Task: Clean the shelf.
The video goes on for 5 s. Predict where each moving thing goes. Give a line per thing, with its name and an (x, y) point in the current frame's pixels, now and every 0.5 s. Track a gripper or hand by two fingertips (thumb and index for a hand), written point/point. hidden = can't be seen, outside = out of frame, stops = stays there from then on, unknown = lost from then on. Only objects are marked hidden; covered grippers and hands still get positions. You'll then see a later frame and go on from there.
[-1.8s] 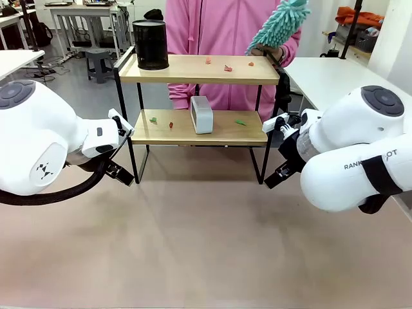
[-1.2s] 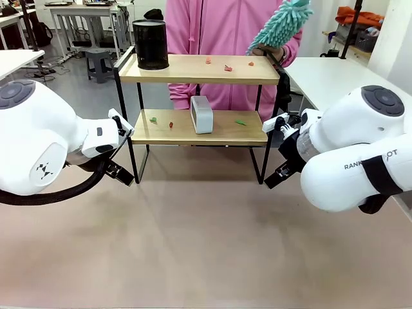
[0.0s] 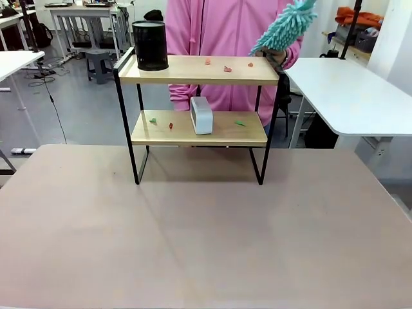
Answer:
teal microfiber duster: (290, 21) (302, 29) (330, 73) (338, 91) (336, 93) (333, 90) (331, 89) (331, 88) (331, 88) (331, 88) (331, 85)
hand on the right: (268, 42)/(256, 52) (278, 48)/(268, 57) (299, 67)/(285, 80) (307, 74)/(291, 91) (309, 73)/(292, 93) (307, 72)/(291, 92) (306, 71)/(290, 92) (306, 70)/(290, 92) (306, 70)/(290, 91) (306, 70)/(290, 91) (311, 98)/(297, 112)
robot's right gripper: outside outside outside outside outside (368, 112)/(375, 75) (353, 122)/(357, 85) (351, 120)/(355, 83) (346, 104)/(347, 99) (351, 99)/(351, 96) (349, 100)/(350, 96)

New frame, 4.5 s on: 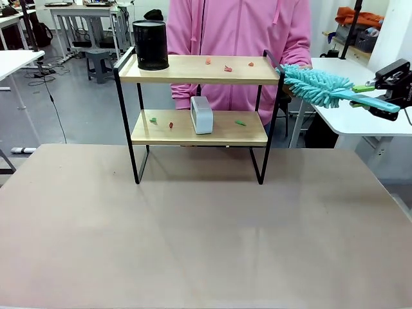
teal microfiber duster: (331, 88) (331, 85) (348, 75) (370, 119) (393, 164) (395, 161) (397, 159) (397, 159) (400, 127) (396, 40) (399, 42)
black mesh pen cup: (151, 44) (151, 44) (151, 44) (151, 44) (151, 44) (151, 44) (167, 41) (205, 34) (223, 23) (224, 32) (227, 32)
hand on the left: outside outside outside outside outside (174, 27)/(115, 3) (187, 35)/(135, 11) (215, 26)/(193, 13) (226, 15)/(221, 8) (229, 23)/(225, 18) (232, 24)/(230, 19)
hand on the right: (306, 70)/(290, 91) (311, 98)/(297, 112) (272, 136)/(277, 145) outside outside outside outside outside outside outside outside
robot's right gripper: (351, 99)/(351, 96) (349, 100)/(350, 96) (379, 100)/(380, 95) outside outside outside outside outside outside outside outside

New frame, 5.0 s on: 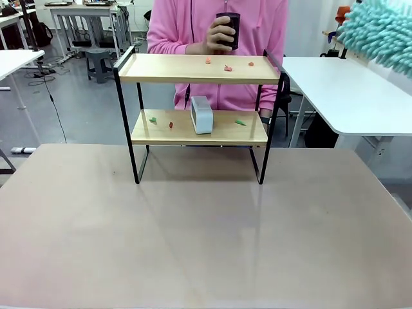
teal microfiber duster: (399, 42) (330, 22) (304, 25) (288, 34) (270, 44) (250, 55) (229, 65) (243, 89) (246, 88) (338, 8) (384, 52)
black mesh pen cup: (227, 32) (230, 30) (237, 28) (245, 26) (248, 25) (244, 26) (241, 27) (241, 31) (248, 31) (257, 29) (246, 30)
small orange paper scrap: (208, 61) (208, 61) (208, 61) (208, 61) (202, 62) (187, 65) (172, 67) (123, 220) stops
pinkish red paper scrap: (228, 68) (228, 68) (228, 68) (228, 68) (222, 70) (207, 75) (192, 80) (206, 136) stops
small orange paper scrap: (251, 64) (251, 64) (251, 64) (251, 64) (251, 64) hidden hidden (160, 232) (131, 267) stops
hand on the left: (232, 24)/(230, 19) (235, 23)/(231, 19) (241, 22)/(238, 17) (248, 20)/(245, 14) (251, 19)/(248, 13) (247, 20)/(244, 14) (244, 21)/(241, 15) (245, 25)/(242, 21) (252, 24)/(249, 20) (261, 23)/(258, 18) (250, 23)/(247, 19)
hand on the right: outside (263, 136)/(267, 145) (266, 139)/(270, 148) (270, 141)/(274, 151) (272, 143)/(276, 153) (271, 143)/(275, 153) (270, 143)/(274, 153) (270, 143)/(274, 153) (272, 144)/(275, 154) (274, 142)/(279, 153) (270, 143)/(274, 153)
robot's right gripper: outside (358, 43)/(353, 41) (339, 39)/(334, 36) (310, 55)/(305, 53) (293, 69)/(288, 68) (274, 79)/(269, 78) (261, 84)/(257, 82) (314, 97)/(313, 94) (312, 95)/(312, 92) outside outside

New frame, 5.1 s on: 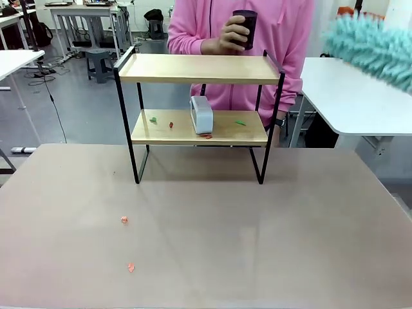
teal microfiber duster: (393, 61) (381, 137) (379, 138) (380, 138) (380, 138) (380, 138) (380, 138) (381, 137) (381, 138) (362, 169) (302, 155)
black mesh pen cup: (243, 30) (241, 28) (242, 25) (231, 23) (201, 31) (172, 39) (160, 42) stops
white rectangular clock: (202, 115) (202, 115) (202, 115) (202, 115) (202, 115) (202, 115) (204, 104) (211, 53) (202, 18) (196, 19) (203, 15)
hand on the left: (248, 23)/(245, 19) (245, 21)/(242, 16) (246, 18)/(243, 12) (239, 20)/(232, 15) (229, 51)/(212, 52) (218, 82)/(191, 88) (210, 102)/(191, 117) outside (192, 26)/(210, 24) (185, 29)/(203, 25) (193, 26)/(211, 21)
robot's right gripper: outside outside outside outside outside outside outside outside outside outside (343, 192)/(340, 191)

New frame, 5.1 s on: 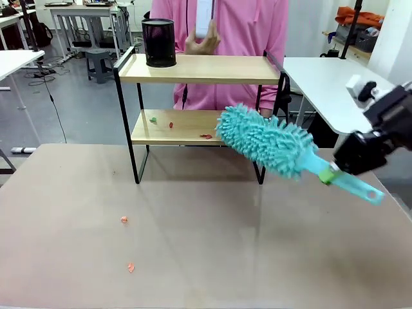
teal microfiber duster: (290, 152) (289, 140) (263, 131) (258, 125) (255, 123) (247, 125) (222, 128) (200, 129) (180, 132) (194, 153) (242, 158)
white rectangular clock: (205, 15) (223, 13) stops
pinkish red paper scrap: (206, 136) (206, 136) (206, 136) (206, 136) (206, 136) (206, 136) (201, 136) (186, 137) (166, 142) (167, 162) hidden
small green paper scrap: (153, 120) (153, 120) (153, 120) (153, 120) (153, 120) (153, 120) (153, 120) (153, 120) (147, 122) hidden (140, 203)
small red paper scrap: (171, 125) (171, 125) (171, 125) (171, 125) (171, 125) (171, 125) (171, 125) (171, 125) (155, 130) (153, 178) (147, 188)
hand on the left: (194, 25)/(212, 21) (212, 23)/(230, 19) (214, 21)/(232, 17) (214, 22)/(232, 18) (213, 22)/(231, 18) (212, 22)/(230, 18) (212, 23)/(230, 20) stops
robot's right gripper: (326, 184)/(323, 182) (317, 171)/(315, 169) (283, 163)/(280, 162) (268, 153)/(264, 151) (264, 148)/(260, 146) (256, 151)/(252, 149) (231, 157)/(227, 156) (213, 156)/(209, 155) (195, 160)/(191, 159) (222, 171)/(219, 170) (305, 172)/(304, 169)

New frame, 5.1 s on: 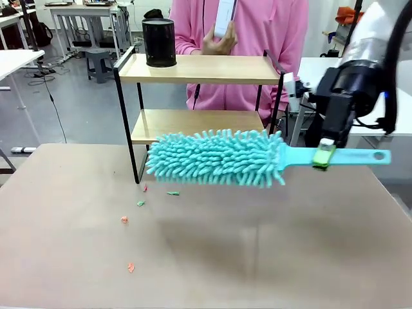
teal microfiber duster: (252, 158) (311, 138) (370, 119) (394, 114) (393, 118) (379, 118) (366, 119) (352, 120) (339, 120) (326, 121) (312, 122)
robot's left gripper: outside outside outside outside outside outside outside (6, 141)/(50, 141) (37, 150)/(73, 148) (65, 145)/(98, 147) (148, 131)/(157, 143)
robot's right gripper: (317, 168)/(317, 165) (405, 155)/(409, 148) outside (410, 141)/(411, 136) outside outside outside outside outside outside outside

